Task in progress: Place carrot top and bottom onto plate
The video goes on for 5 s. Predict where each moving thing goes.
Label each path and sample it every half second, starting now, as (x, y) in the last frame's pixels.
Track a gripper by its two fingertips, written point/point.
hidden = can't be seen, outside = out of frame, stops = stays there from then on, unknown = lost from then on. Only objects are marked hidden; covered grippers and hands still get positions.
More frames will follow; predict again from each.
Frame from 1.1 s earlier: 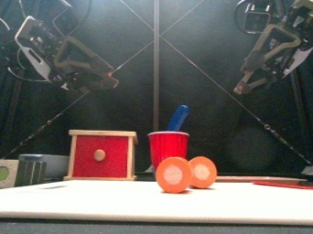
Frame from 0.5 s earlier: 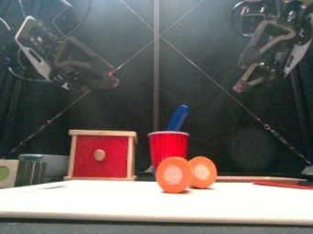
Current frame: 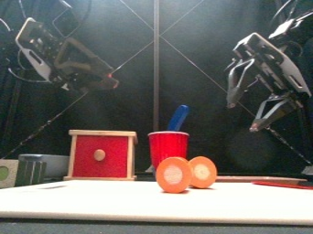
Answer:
toy carrot top with green leaves: (199, 172) (200, 172) (200, 172) (200, 172) (204, 168) (226, 145) (252, 143) (266, 164) (268, 171) (271, 172) (271, 172)
robot's left gripper: (116, 81)/(106, 66) (106, 88)/(97, 75) (97, 86)/(86, 76) (94, 85)/(82, 75) (93, 85)/(81, 75) (92, 86)/(80, 77) (93, 81)/(83, 70) (95, 75)/(86, 62) (95, 75)/(86, 62) (95, 74)/(85, 61) (93, 77)/(83, 64)
robot's right gripper: (230, 98)/(255, 124) (201, 133)/(236, 155) (187, 151)/(227, 172) (178, 159)/(220, 178) (186, 163)/(220, 177) (203, 123)/(230, 136) (252, 138)/(274, 147) (259, 161)/(282, 169) (251, 161)/(279, 171) (242, 120)/(272, 136) (208, 107)/(251, 128)

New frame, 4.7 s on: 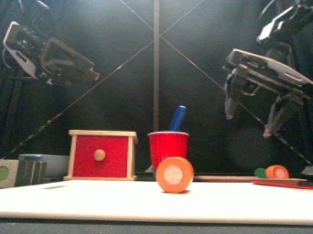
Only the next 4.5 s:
orange toy carrot bottom: (175, 174) (175, 174) (175, 174) (179, 175) (183, 173) (211, 161) (229, 160) (224, 168) (221, 172) (223, 172)
robot's left gripper: (95, 74)/(85, 62) (92, 78)/(81, 66) (89, 78)/(77, 65) (81, 68)/(66, 53) (79, 63)/(63, 48) (79, 63)/(63, 47) (83, 63)/(69, 47) (85, 65)/(72, 50) (86, 65)/(76, 49) (91, 56)/(81, 38)
robot's right gripper: (233, 111)/(268, 129) (183, 117)/(232, 140) (163, 142)/(216, 163) (151, 159)/(206, 178) (164, 165)/(206, 178) (188, 137)/(219, 146) (214, 154)/(234, 156) (208, 166)/(231, 169) (204, 139)/(225, 145) (212, 61)/(210, 83)

